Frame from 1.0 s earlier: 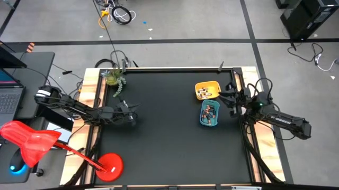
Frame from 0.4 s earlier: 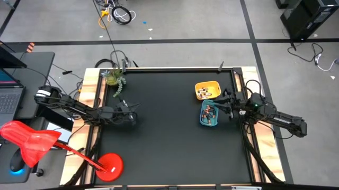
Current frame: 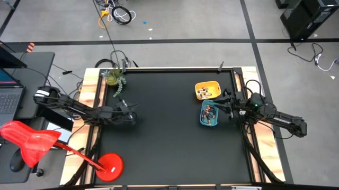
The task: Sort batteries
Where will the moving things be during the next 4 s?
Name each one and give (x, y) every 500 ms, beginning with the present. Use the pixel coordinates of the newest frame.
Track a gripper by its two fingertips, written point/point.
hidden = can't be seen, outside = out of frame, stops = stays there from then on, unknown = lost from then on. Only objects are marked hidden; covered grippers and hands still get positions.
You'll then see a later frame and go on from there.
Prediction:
left gripper: (139, 103)/(137, 108) (129, 105)/(127, 108) (126, 104)/(125, 107) (126, 103)/(124, 107) (130, 104)/(128, 108) (132, 108)/(130, 112) (131, 114)/(128, 117) stops

